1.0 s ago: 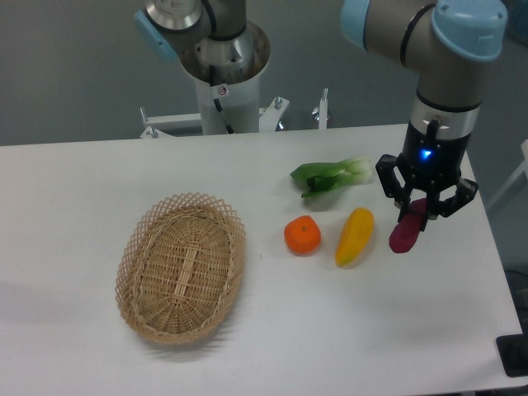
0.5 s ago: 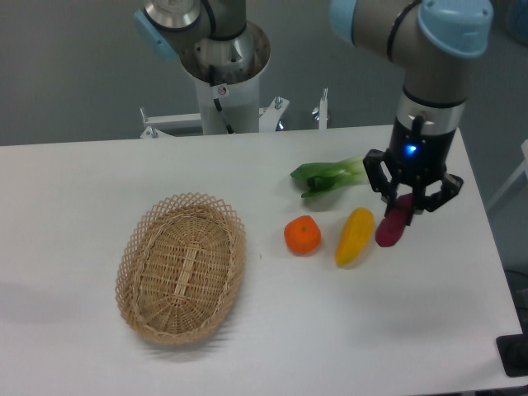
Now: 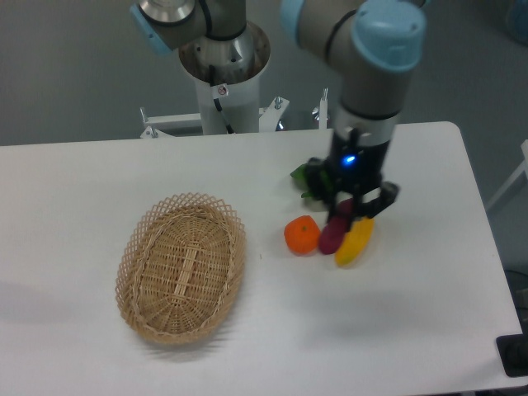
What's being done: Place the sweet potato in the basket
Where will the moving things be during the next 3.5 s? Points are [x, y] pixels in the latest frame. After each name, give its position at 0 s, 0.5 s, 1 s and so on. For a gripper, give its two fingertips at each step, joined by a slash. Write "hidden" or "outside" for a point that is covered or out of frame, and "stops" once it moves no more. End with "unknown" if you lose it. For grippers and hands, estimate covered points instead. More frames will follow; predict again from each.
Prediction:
purple sweet potato: [337, 227] [252, 265] [208, 281] [196, 279] [184, 277] stops
gripper: [347, 227]/[330, 221] [253, 263]/[237, 258] [207, 287]/[192, 283] [203, 284]/[190, 279] [193, 280]/[180, 275] [218, 281]/[180, 267] [278, 289]/[231, 282] [403, 249]/[347, 241]

